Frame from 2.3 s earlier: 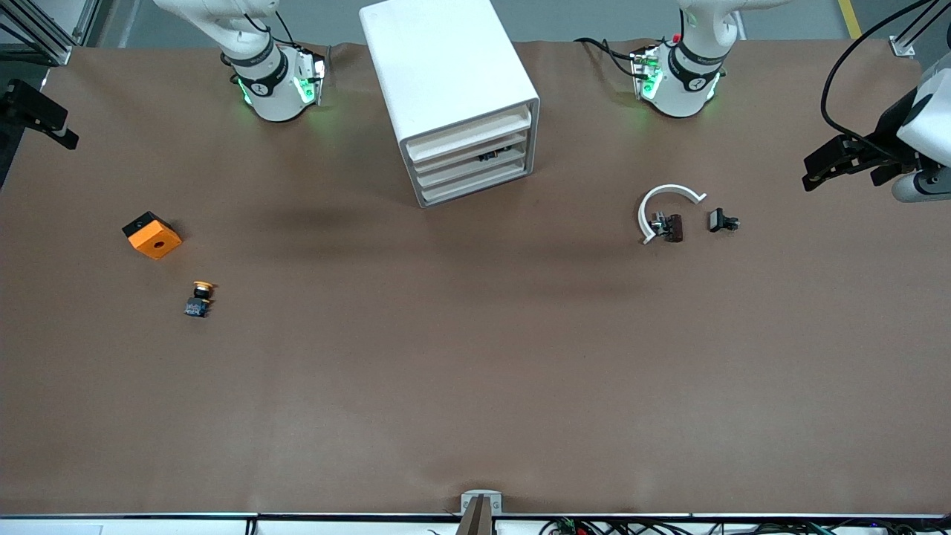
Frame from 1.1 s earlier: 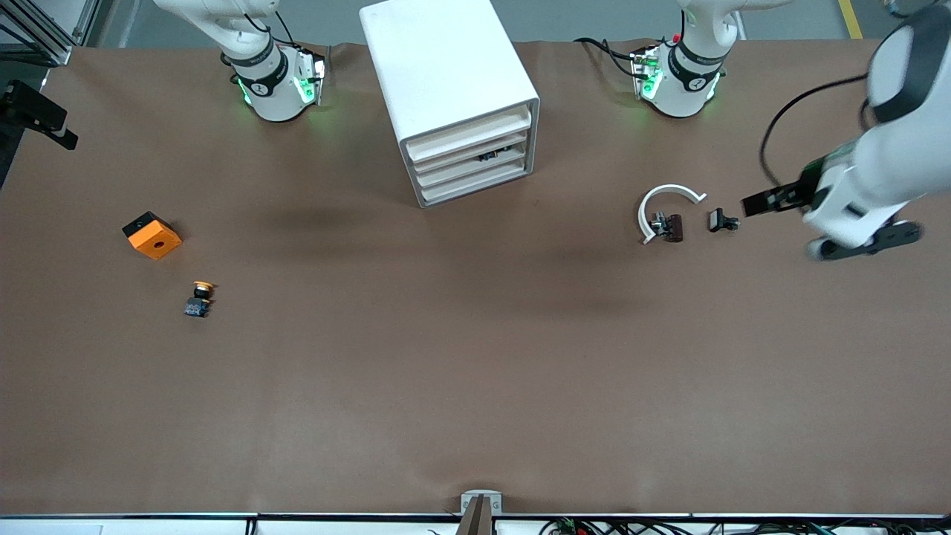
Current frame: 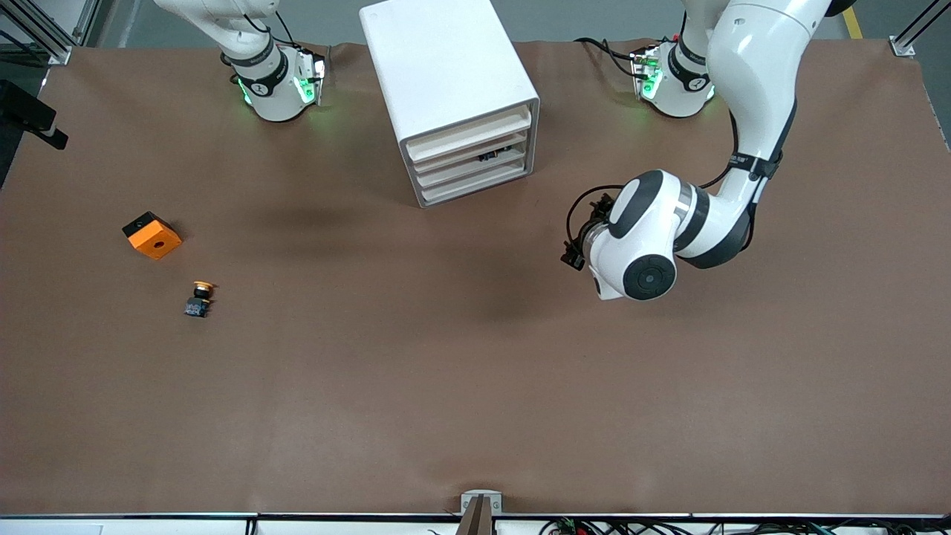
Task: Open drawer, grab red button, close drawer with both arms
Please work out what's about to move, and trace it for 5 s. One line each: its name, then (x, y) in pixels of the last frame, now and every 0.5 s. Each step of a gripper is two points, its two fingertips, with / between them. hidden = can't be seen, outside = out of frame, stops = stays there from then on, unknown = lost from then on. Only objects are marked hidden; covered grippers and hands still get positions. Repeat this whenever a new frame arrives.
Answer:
white drawer: (468, 147) (468, 147) (468, 147) (468, 147) (468, 147) (468, 147) (468, 147) (469, 149) (474, 160) (478, 172) (480, 178)
red push button: hidden hidden hidden hidden hidden hidden hidden hidden (498, 158) (504, 174) (505, 181)
robot's left gripper: (568, 242)/(591, 206) (524, 223)/(537, 186) (494, 218)/(496, 184) (472, 202)/(472, 175) (466, 174)/(467, 150) (464, 163)/(463, 149) (463, 155)/(463, 150) (465, 160)/(465, 156) (475, 187)/(475, 182) (479, 205)/(479, 201) (481, 225)/(481, 211)
robot's right gripper: outside/(64, 144) (25, 169)/(85, 171) (54, 198)/(109, 200) (61, 209)/(114, 212) (62, 209)/(115, 212) (67, 206)/(118, 216) (101, 202)/(143, 224) (122, 200)/(163, 225) (137, 197)/(178, 226) (192, 187)/(230, 223) (279, 179)/(309, 221)

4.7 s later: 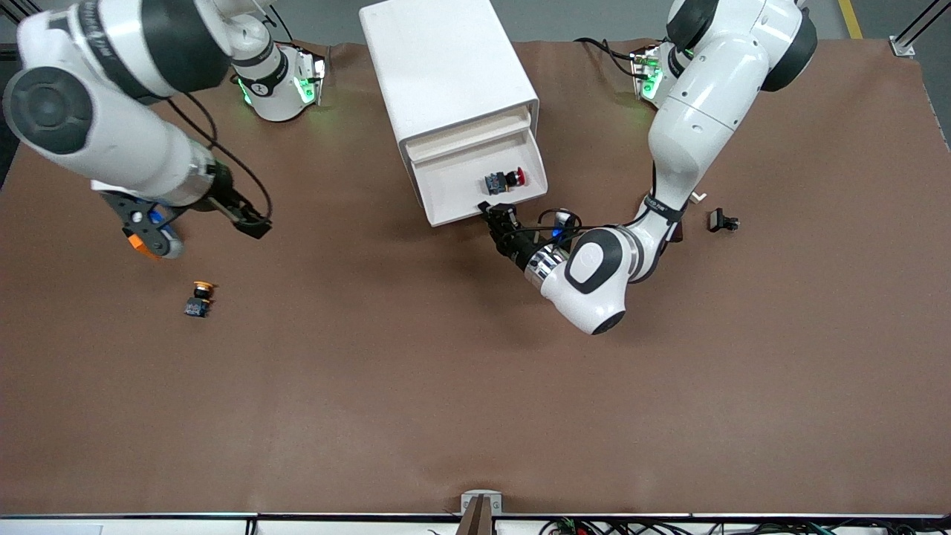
red push button: (505, 180) (505, 181) (505, 181) (505, 181) (505, 181) (505, 181) (506, 182) (510, 184) (512, 184) (508, 187) (463, 195)
robot's left gripper: (480, 209)/(480, 204) (486, 239)/(487, 216) (508, 276)/(515, 235) (577, 296)/(592, 253) (630, 301)/(656, 261) (702, 302)/(738, 265) (751, 289)/(793, 258) (766, 278)/(815, 253) (789, 265)/(843, 249) stops
robot's right gripper: (229, 185)/(265, 224) (301, 172)/(328, 216) (383, 172)/(403, 216) (453, 172)/(468, 214) (475, 158)/(493, 198) (483, 167)/(499, 205) (483, 168)/(499, 206) (498, 181)/(505, 197) (501, 181)/(509, 197) (505, 184)/(514, 200) (449, 203)/(466, 215)

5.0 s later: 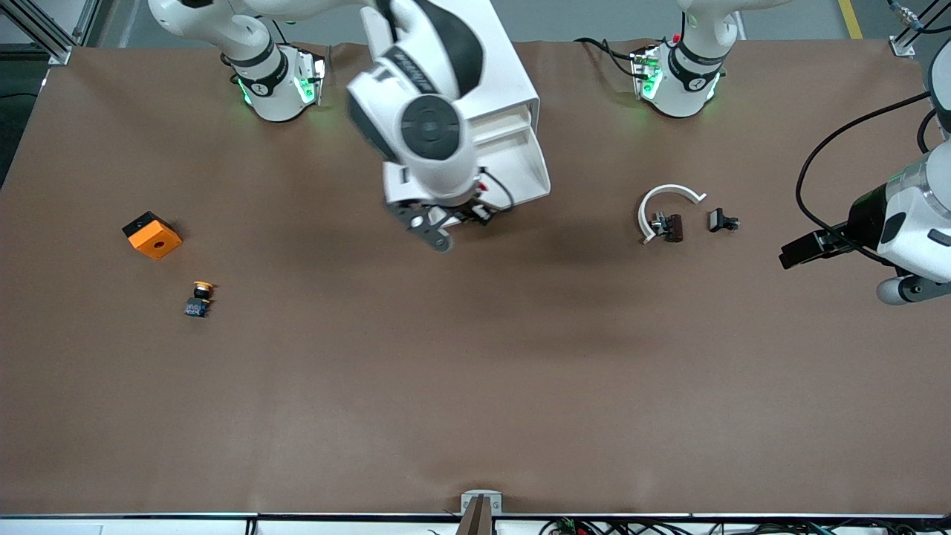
white drawer: (480, 178) (480, 178) (480, 178) (480, 178) (480, 178) (480, 178) (480, 178) (476, 167) (471, 154) stops
red push button: (468, 195) (363, 207) (283, 243) (262, 260) (240, 278) (226, 286) (229, 293) (234, 298) (243, 300) stops
robot's left gripper: (785, 263)/(841, 247) (773, 261)/(829, 247) (710, 262)/(761, 242) (663, 270)/(711, 249) (598, 284)/(645, 270) (545, 264)/(589, 261) (509, 225)/(550, 223) (488, 205)/(528, 202) (470, 180)/(509, 177) (466, 163)/(505, 159) (466, 163)/(505, 158)
robot's right gripper: (452, 202)/(469, 214) (347, 221)/(368, 230) (269, 255)/(290, 259) (233, 276)/(253, 279) (226, 286)/(245, 290) (211, 293)/(229, 297) (214, 300)/(231, 304) (217, 308)/(234, 312) (225, 307)/(242, 311) (234, 307)/(250, 310) (221, 302)/(256, 310)

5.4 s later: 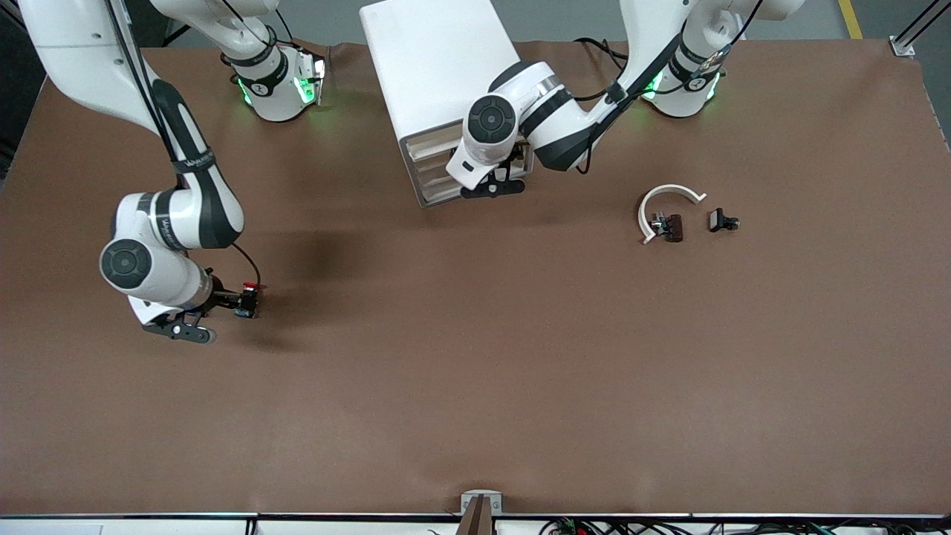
robot's left gripper: (465, 162)/(504, 158) (464, 163)/(502, 159) (468, 194)/(508, 187) (513, 249)/(555, 235) (621, 292)/(666, 275) (723, 288)/(774, 276) (778, 244)/(840, 236) (793, 181)/(856, 178) (794, 167)/(857, 165) stops
robot's right gripper: (208, 298)/(247, 306) (158, 273)/(205, 279) (102, 251)/(156, 254) (76, 230)/(134, 232) (78, 229)/(135, 231) (28, 207)/(93, 210) (35, 187)/(99, 189) (30, 169)/(94, 170) (40, 163)/(104, 164) (42, 157)/(104, 159) (46, 156)/(106, 158)

